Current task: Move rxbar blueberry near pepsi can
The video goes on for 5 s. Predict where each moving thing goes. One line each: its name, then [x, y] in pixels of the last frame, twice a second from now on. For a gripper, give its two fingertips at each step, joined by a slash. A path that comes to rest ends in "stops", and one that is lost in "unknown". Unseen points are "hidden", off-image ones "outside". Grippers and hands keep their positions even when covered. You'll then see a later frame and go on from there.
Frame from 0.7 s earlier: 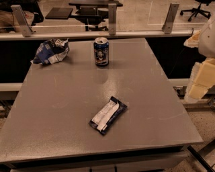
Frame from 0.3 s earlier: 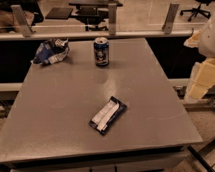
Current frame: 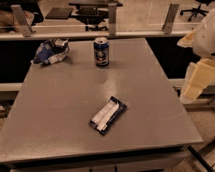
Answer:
dark blue rxbar blueberry bar: [108, 116] [108, 116] [108, 116] [108, 116] [108, 116] [108, 116] [108, 115] [109, 114] [112, 110] [115, 104] [121, 90]
robot gripper: [178, 44]/[184, 102] [150, 46]/[163, 103] [125, 53]/[145, 109] [107, 65]/[134, 117] [97, 80]/[128, 126] [96, 88]/[126, 130] [101, 98]/[120, 124] [106, 104]/[115, 117] [110, 101]/[117, 112] [115, 96]/[119, 102] [121, 83]/[123, 85]

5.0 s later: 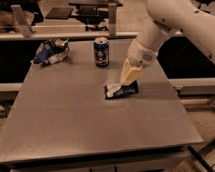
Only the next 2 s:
dark blue rxbar blueberry bar: [121, 90] [125, 78] [126, 68] [125, 64] [125, 69]
robot gripper: [121, 83]/[123, 85] [123, 71]/[125, 73] [124, 62]/[126, 64] [124, 55]/[126, 58] [124, 53]/[125, 59]

